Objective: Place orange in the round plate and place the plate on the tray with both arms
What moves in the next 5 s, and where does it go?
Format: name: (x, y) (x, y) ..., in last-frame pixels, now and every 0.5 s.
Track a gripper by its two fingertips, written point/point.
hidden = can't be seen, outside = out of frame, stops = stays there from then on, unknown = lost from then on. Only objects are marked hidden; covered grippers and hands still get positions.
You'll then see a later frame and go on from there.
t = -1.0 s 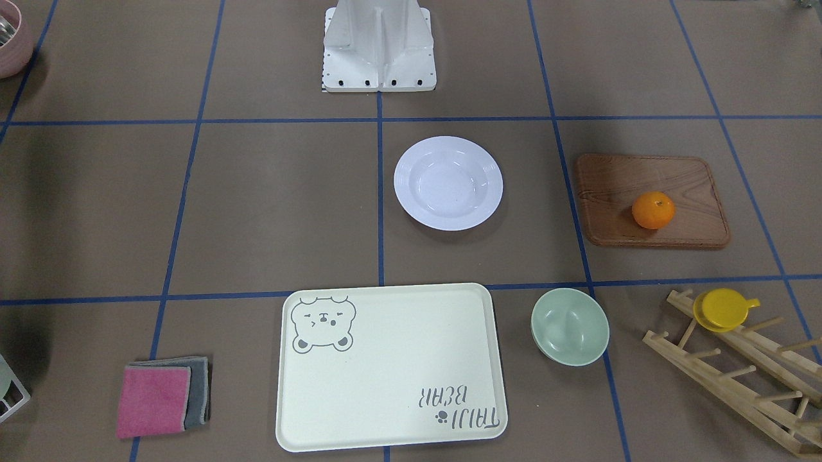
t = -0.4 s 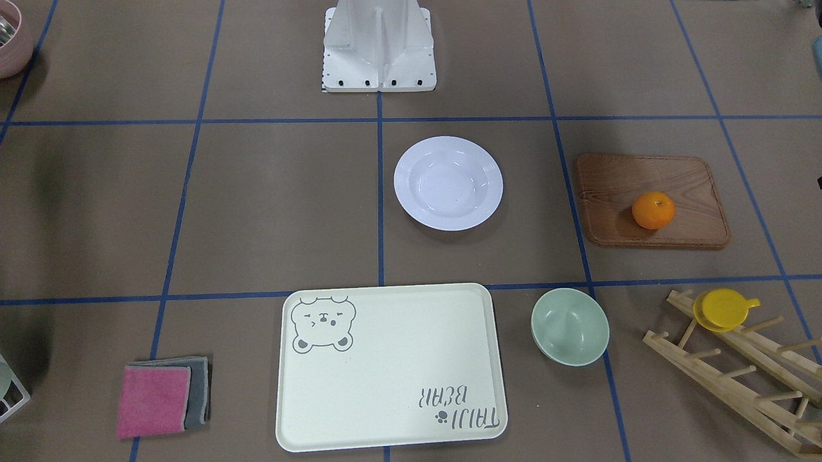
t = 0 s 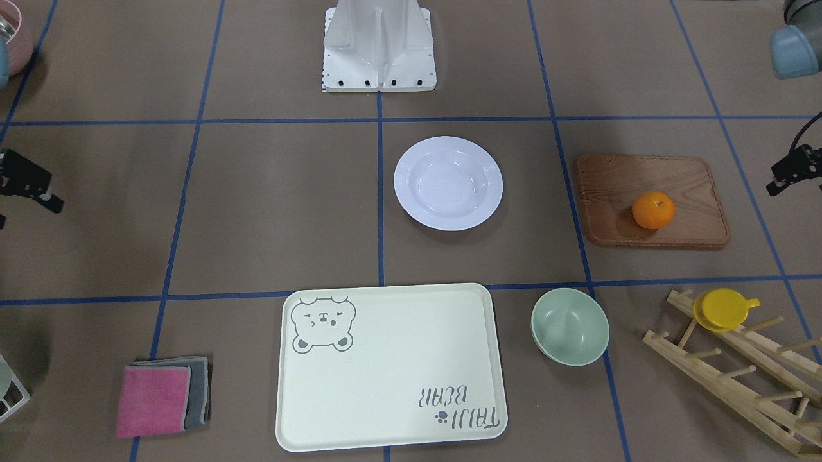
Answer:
orange: (652, 210) (652, 210) (652, 210) (652, 210) (652, 210) (633, 207) (612, 203) (574, 195) (503, 180) (464, 176) (445, 178)
robot's left gripper: (821, 192)/(772, 192) (741, 199)/(698, 201) (705, 201)/(663, 204) (697, 209)/(657, 212) (678, 213)/(639, 218) (672, 217)/(635, 221) (656, 214)/(626, 217) (575, 199)/(544, 205) (501, 182)/(469, 189) (490, 177)/(457, 184) (494, 175)/(455, 182)
robot's right gripper: (58, 209)/(4, 226) (187, 182)/(147, 198) (280, 152)/(251, 170) (321, 145)/(297, 164) (326, 143)/(303, 162) (331, 143)/(307, 161) (349, 139)/(326, 158) (385, 147)/(361, 166) (398, 162)/(373, 180) (404, 163)/(378, 180) (411, 159)/(386, 175)

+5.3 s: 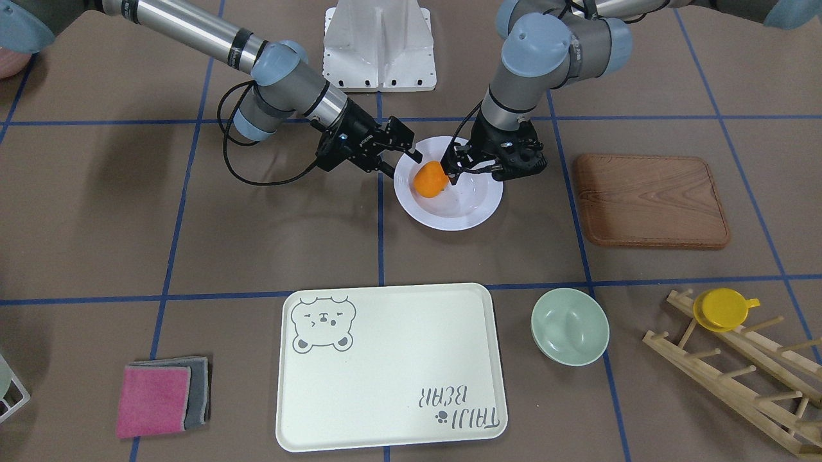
orange: (432, 180) (458, 183) (484, 187) (477, 220) (470, 253) (449, 295) (414, 349) (404, 365) (395, 374) (393, 367) (395, 367)
white round plate: (448, 184) (458, 182) (469, 181) (461, 209) (453, 237) (432, 279) (397, 333) (390, 348) (384, 358) stops
robot's left gripper: (496, 173)/(456, 181) (498, 172)/(457, 180) (498, 171)/(457, 178) (514, 160)/(472, 164) (566, 165)/(521, 166) (610, 173)/(564, 171) (665, 181)/(617, 178) (687, 182)/(638, 179) (691, 183)/(642, 180) (698, 184)/(648, 181) (750, 187)/(696, 178)
robot's right gripper: (420, 159)/(395, 175) (424, 160)/(409, 170) (430, 160)/(429, 161) (435, 159)/(434, 159) (430, 177)/(429, 178) (398, 234)/(397, 234) (374, 283)/(373, 282) (371, 297)/(370, 297) (357, 314)/(352, 310) (359, 290)/(324, 280) (273, 239)/(219, 242)

